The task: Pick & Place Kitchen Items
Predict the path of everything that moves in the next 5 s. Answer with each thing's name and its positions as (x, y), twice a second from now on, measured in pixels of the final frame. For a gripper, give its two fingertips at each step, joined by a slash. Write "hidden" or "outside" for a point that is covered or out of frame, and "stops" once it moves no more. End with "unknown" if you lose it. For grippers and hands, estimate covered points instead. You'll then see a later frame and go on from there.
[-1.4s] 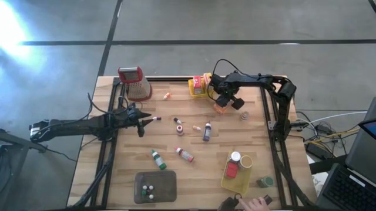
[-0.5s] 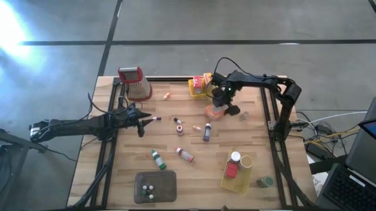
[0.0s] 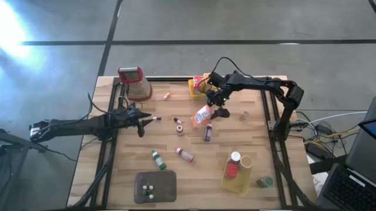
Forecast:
orange baking soda box: (201, 116) (202, 118) (203, 120) (204, 120) (206, 115) (207, 109) (205, 102) (203, 98) (202, 95) (202, 97) (202, 101)
robot's left gripper: (151, 116)/(153, 120) (151, 116)/(153, 120) (151, 116)/(153, 120) (151, 116)/(153, 120) (151, 116)/(153, 120) (151, 116)/(153, 120) (154, 111)/(155, 113) (156, 110)/(157, 110) (170, 105)/(171, 106) (194, 101)/(193, 103) (196, 96)/(194, 98)
robot's right gripper: (210, 119)/(205, 111) (209, 122)/(205, 114) (208, 121)/(205, 114) (208, 121)/(205, 114) (212, 119)/(208, 111) (217, 110)/(212, 99) (216, 104)/(211, 92) (214, 101)/(209, 89) (212, 99)/(208, 86) (211, 98)/(208, 84) (212, 100)/(208, 87)

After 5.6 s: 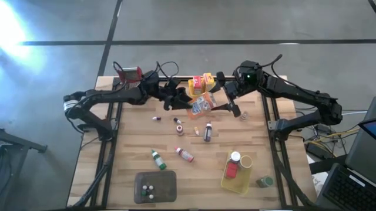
robot's left gripper: (196, 102)/(192, 106) (195, 106)/(190, 110) (194, 107)/(190, 110) (195, 107)/(192, 108) (195, 105)/(196, 105) (194, 103)/(196, 101) (196, 103)/(198, 97) stops
robot's right gripper: (211, 108)/(206, 96) (211, 109)/(206, 95) (211, 108)/(205, 94) (218, 102)/(215, 86) (226, 113)/(224, 101) (220, 128)/(217, 117) (214, 119)/(216, 108) (205, 115)/(209, 102) (199, 111)/(203, 97) (199, 106)/(202, 94) (199, 103)/(202, 93)

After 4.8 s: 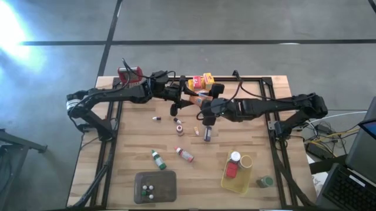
orange baking soda box: (201, 98) (201, 98) (201, 98) (201, 98) (202, 97) (204, 91) (211, 80) (219, 71) (218, 68) (211, 67) (206, 69)
robot's left gripper: (196, 102)/(198, 96) (196, 102)/(198, 96) (196, 102)/(198, 95) (196, 101)/(198, 94) (196, 101)/(199, 93) (194, 100)/(197, 91) (192, 95)/(195, 89) stops
robot's right gripper: (199, 104)/(202, 93) (199, 102)/(202, 94) (199, 102)/(202, 94) (199, 102)/(202, 94) (199, 102)/(202, 94) (202, 96)/(205, 90) (208, 82)/(214, 77) (216, 72)/(223, 69) (213, 68)/(219, 66) (205, 67)/(211, 65) (199, 70)/(206, 67)

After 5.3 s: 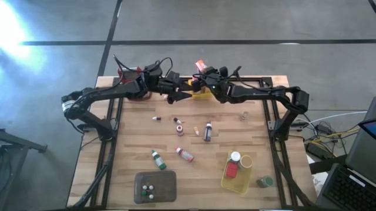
orange baking soda box: (203, 70) (204, 72) (204, 72) (203, 73) (202, 73) (202, 72) (204, 72) (204, 71) (204, 72) (205, 74) (203, 81)
robot's right gripper: (200, 70)/(205, 68) (200, 74)/(206, 71) (201, 74)/(207, 72) (200, 75)/(205, 73) (199, 74)/(204, 72) (199, 74)/(204, 72) (201, 72)/(207, 71) (200, 72)/(206, 71) (203, 73)/(209, 72) (203, 75)/(208, 74) (200, 82)/(205, 81)

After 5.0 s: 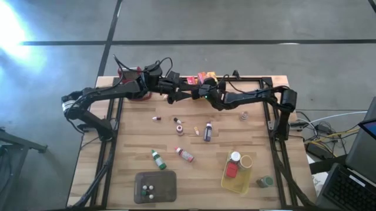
robot's right gripper: (200, 82)/(205, 81) (199, 81)/(206, 80) (195, 72)/(203, 69) (199, 77)/(199, 77) (201, 79)/(201, 79) (200, 81)/(200, 81) (202, 73)/(202, 73) (210, 90)/(210, 90) (223, 106)/(223, 106) (233, 118)/(233, 118) (246, 140)/(246, 140)

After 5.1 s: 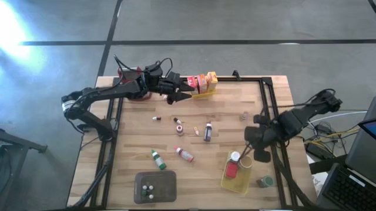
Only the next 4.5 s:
green-lidded spice jar: (265, 182) (265, 182) (265, 182) (265, 182) (265, 182) (265, 182) (265, 182) (265, 183) (266, 183) (257, 184)
robot's right gripper: (250, 142)/(250, 142) (267, 160)/(268, 159) (271, 173)/(273, 165) (271, 184)/(277, 171) (268, 187)/(276, 175) (263, 187)/(270, 177) (264, 187)/(270, 179) (265, 186)/(270, 179) (266, 189)/(270, 181) (262, 190)/(264, 181)

